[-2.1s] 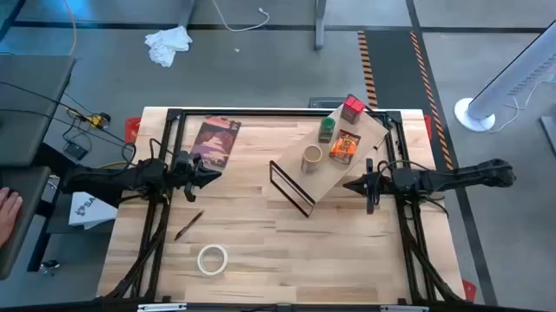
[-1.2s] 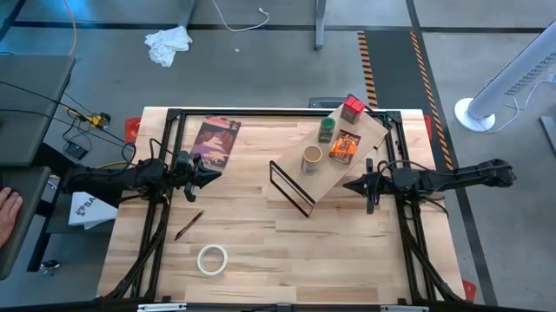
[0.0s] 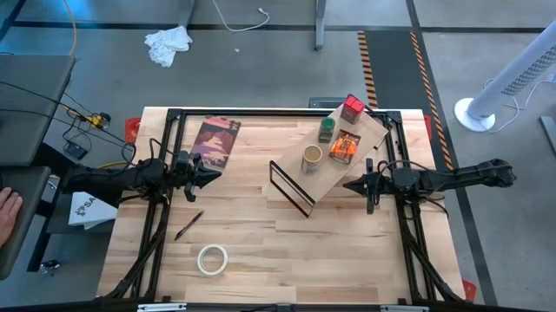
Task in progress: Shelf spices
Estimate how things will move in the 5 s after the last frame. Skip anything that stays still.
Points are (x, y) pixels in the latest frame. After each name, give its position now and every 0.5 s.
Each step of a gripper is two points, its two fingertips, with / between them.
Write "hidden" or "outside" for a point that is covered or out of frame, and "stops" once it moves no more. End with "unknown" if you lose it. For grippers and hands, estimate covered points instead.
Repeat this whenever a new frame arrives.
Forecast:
robot's right gripper: (342, 186)/(342, 186) (342, 186)/(342, 186) (342, 186)/(342, 186) (342, 186)/(342, 186) (342, 186)/(342, 186) (342, 186)/(342, 186) (342, 186)/(342, 186) (342, 186)/(342, 186) (342, 186)/(342, 186) (350, 168)/(350, 168) (404, 141)/(404, 140)

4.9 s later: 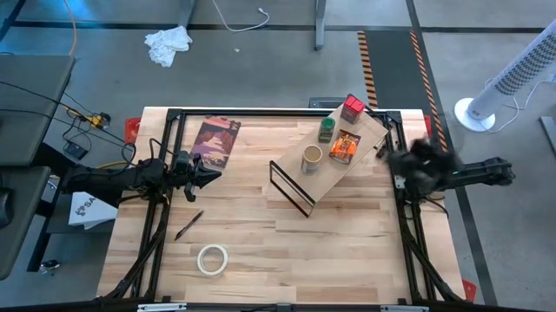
wooden shelf with black frame: (329, 157) (329, 157) (329, 157) (329, 157) (329, 157) (320, 151) (312, 146) stops
tan-topped spice jar: (311, 159) (311, 159) (311, 159) (311, 159) (311, 159) (297, 152) (285, 144) stops
green-lidded spice jar: (326, 130) (326, 130) (326, 130) (326, 130) (326, 130) (317, 126) (310, 121) stops
orange snack packet: (345, 146) (345, 146) (345, 146) (345, 146) (345, 146) (334, 145) (325, 143) stops
robot's left gripper: (222, 175)/(222, 175) (221, 169)/(221, 169) (221, 158)/(221, 158) (248, 160)/(248, 160) (245, 151)/(245, 151) (228, 148)/(228, 148) (217, 148)/(217, 148) (213, 150)/(213, 150) (215, 150)/(215, 150) (216, 157)/(216, 157) (225, 171)/(225, 171)
robot's right gripper: (387, 156)/(387, 156) (388, 127)/(388, 127) (355, 123)/(355, 123) (380, 160)/(380, 160) (345, 182)/(345, 182) (312, 187)/(312, 187) (276, 191)/(276, 191) (354, 180)/(354, 180) (388, 128)/(388, 128) (382, 123)/(382, 123) (370, 128)/(370, 128)

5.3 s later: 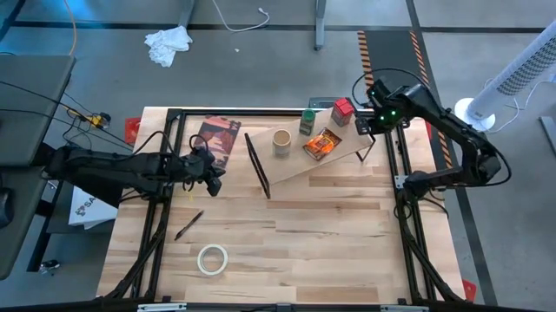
wooden shelf with black frame: (309, 146) (291, 153) (282, 160) (284, 165) stops
tan-topped spice jar: (281, 143) (259, 148) (248, 153) (250, 157) stops
red-lidded spice container: (341, 112) (328, 125) (324, 142) (326, 148) stops
green-lidded spice jar: (307, 122) (290, 131) (283, 141) (285, 145) stops
orange snack packet: (321, 144) (303, 155) (293, 167) (294, 172) stops
robot's left gripper: (225, 172)/(225, 172) (225, 169)/(225, 169) (224, 168)/(224, 168) (220, 164)/(220, 164) (226, 159)/(227, 164) (242, 145)/(241, 167) (248, 147)/(245, 172) (252, 141)/(247, 164) (255, 141)/(248, 163) (254, 145)/(247, 167) (255, 150)/(248, 171)
robot's right gripper: (369, 135)/(369, 135) (353, 154)/(353, 154) (345, 175)/(345, 175) (354, 180)/(354, 180) (364, 167)/(364, 167) stops

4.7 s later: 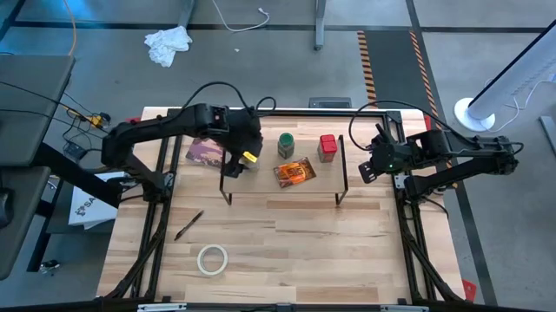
tan-topped spice jar: (250, 158) (250, 158) (250, 158) hidden (217, 198) hidden hidden hidden (216, 222) stops
robot's left gripper: (255, 147)/(248, 168) (255, 150)/(249, 171) (255, 149)/(253, 170) (250, 159)/(249, 175) (213, 202)/(206, 220) (224, 224)/(217, 240) (221, 217)/(214, 234) (217, 211)/(209, 233) (204, 186)/(206, 210) (201, 180)/(205, 203) (201, 176)/(207, 198)
robot's right gripper: (366, 165)/(366, 165) (366, 165)/(366, 165) (366, 165)/(366, 165) (365, 165)/(365, 165) (354, 166)/(354, 166) (349, 172)/(349, 172) (349, 171)/(349, 171) (350, 170)/(350, 170) (332, 161)/(332, 161) (318, 160)/(325, 150) (321, 145)/(337, 139)

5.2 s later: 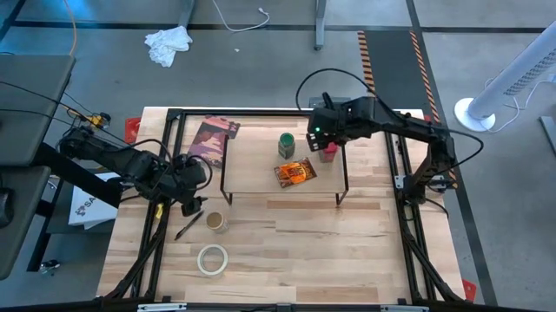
red-lidded spice container: (327, 148) (328, 149) (329, 149) (330, 150) (324, 177) hidden hidden hidden hidden (320, 245) (320, 245)
robot's left gripper: (201, 176)/(207, 198) (201, 178)/(206, 199) (201, 178)/(206, 200) (201, 176)/(207, 198) (201, 174)/(208, 196) (202, 175)/(208, 197) (203, 180)/(207, 202) (203, 178)/(208, 200) (204, 179)/(209, 201) (205, 158)/(212, 181) (203, 156)/(211, 179)
robot's right gripper: (322, 140)/(338, 136) (318, 143)/(334, 138) (318, 146)/(334, 141) (322, 152)/(332, 149) (319, 168)/(327, 161) (326, 242)/(331, 230) (317, 245)/(323, 236) (323, 260)/(332, 241) (316, 231)/(321, 207) (289, 147)/(305, 132) (278, 149)/(293, 134)

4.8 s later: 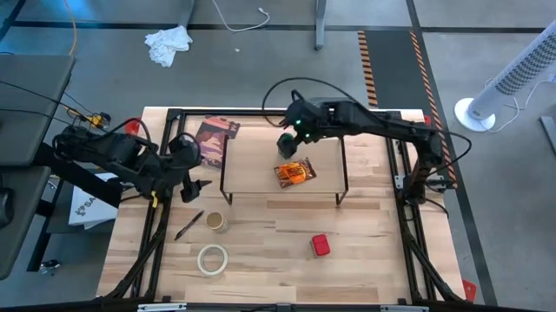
green-lidded spice jar: (286, 146) hidden hidden hidden hidden hidden hidden hidden (348, 240) stops
robot's left gripper: (204, 158)/(211, 181) (203, 155)/(211, 177) (203, 152)/(212, 174) (201, 144)/(214, 165) (201, 140)/(215, 160) (202, 141)/(215, 161) (201, 139)/(215, 158) (200, 136)/(215, 156) (207, 138)/(221, 157) (236, 142)/(243, 166) (248, 152)/(254, 176)
robot's right gripper: (280, 145)/(295, 131) (278, 154)/(292, 139) (295, 149)/(302, 141) (332, 186)/(338, 177) (347, 242)/(355, 235) (341, 234)/(349, 229) (340, 239)/(353, 231) (343, 248)/(355, 235) (341, 211)/(354, 195) (296, 175)/(307, 164) (299, 168)/(314, 160)

